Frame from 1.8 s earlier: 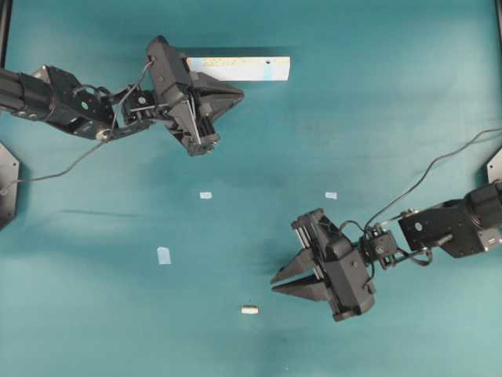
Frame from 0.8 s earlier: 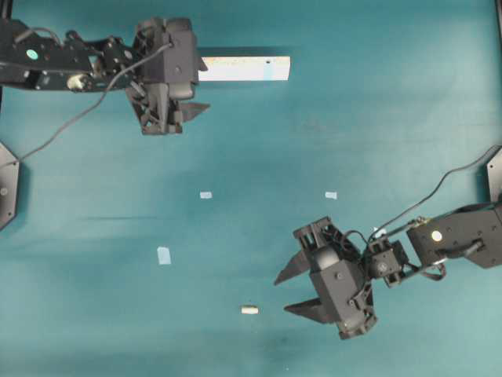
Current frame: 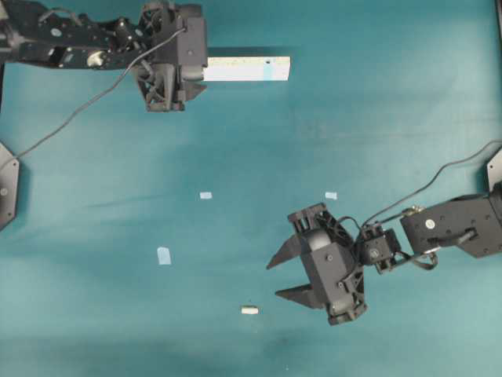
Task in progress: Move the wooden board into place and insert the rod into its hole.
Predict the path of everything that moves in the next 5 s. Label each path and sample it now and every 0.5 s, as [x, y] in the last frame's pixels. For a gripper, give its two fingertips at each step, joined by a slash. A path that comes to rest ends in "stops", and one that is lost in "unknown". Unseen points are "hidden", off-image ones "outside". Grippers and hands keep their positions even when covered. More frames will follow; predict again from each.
white wooden board: [217, 68] [217, 68] [217, 68] [219, 63] [228, 69] [248, 122] [268, 157] [281, 178] [274, 194] [272, 192] [271, 189]
robot's left gripper: [201, 43]/[204, 90] [204, 40]/[208, 84] [204, 46]/[208, 86] [207, 62]/[208, 76] [212, 61]/[215, 75] [228, 126]/[228, 141] [249, 156]/[250, 170] [265, 173]/[266, 187] [252, 189]/[253, 203] [251, 186]/[252, 200] [250, 186]/[250, 200]
robot's right gripper: [277, 305]/[265, 270] [276, 300]/[264, 265] [276, 299]/[264, 264] [275, 298]/[264, 263] [276, 297]/[264, 263] [276, 298]/[265, 263] [304, 308]/[292, 272] [309, 311]/[298, 275] stops

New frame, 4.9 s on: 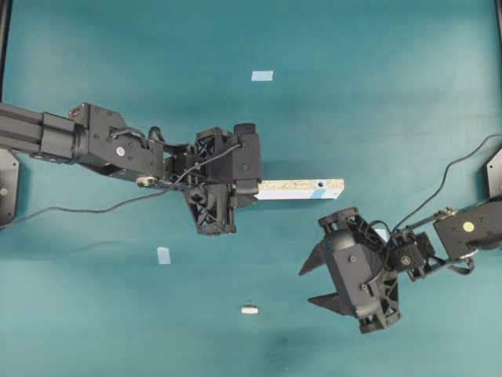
robot's left gripper: [251, 185]/[252, 199] [250, 187]/[249, 202] [253, 170]/[255, 202] [253, 169]/[256, 203] [240, 161]/[242, 198] [205, 166]/[206, 204] [188, 167]/[189, 204] [181, 166]/[181, 203] stops
robot's right gripper: [309, 310]/[298, 275] [309, 309]/[297, 274] [308, 308]/[297, 272] [307, 306]/[296, 270] [307, 304]/[296, 268] [271, 308]/[267, 272] [232, 323]/[233, 287] [230, 329]/[232, 295] [230, 330]/[233, 295] [228, 328]/[230, 294] [229, 320]/[230, 302]

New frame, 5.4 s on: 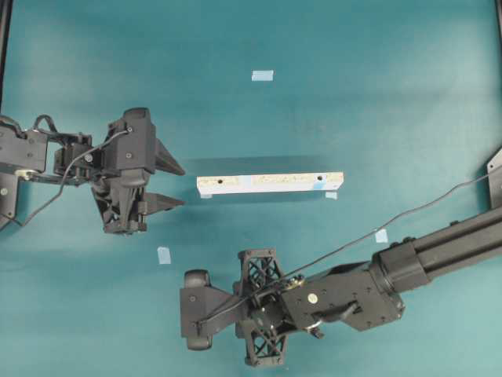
small wooden rod: hidden hidden hidden [246, 217] [272, 195] [291, 180] [307, 169] [311, 164] [315, 164] [311, 170] [313, 173]
robot's left gripper: [179, 169]/[179, 206] [178, 169]/[178, 207] [178, 169]/[178, 207] [185, 165]/[186, 212] [219, 160]/[223, 204] [228, 166]/[232, 205] [233, 175]/[235, 193] stops
robot's right gripper: [229, 318]/[230, 304] [227, 314]/[228, 309] [218, 290]/[218, 284] [232, 232]/[232, 225] [268, 200]/[268, 194] [288, 186]/[287, 180] [307, 171]/[307, 166] [313, 166]/[313, 161] [318, 167]/[317, 162] [314, 172]/[313, 167] [314, 177]/[314, 172]

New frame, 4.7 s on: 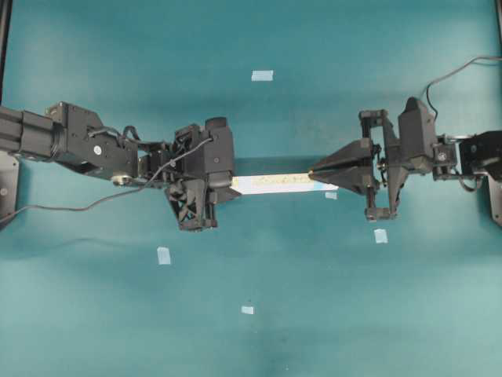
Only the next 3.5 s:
robot's right gripper: [314, 175]/[313, 170] [317, 176]/[316, 171] [323, 177]/[323, 172] [322, 182]/[322, 177] [322, 187]/[322, 183] [324, 187]/[323, 182] [322, 193]/[321, 175] [326, 204]/[324, 163]

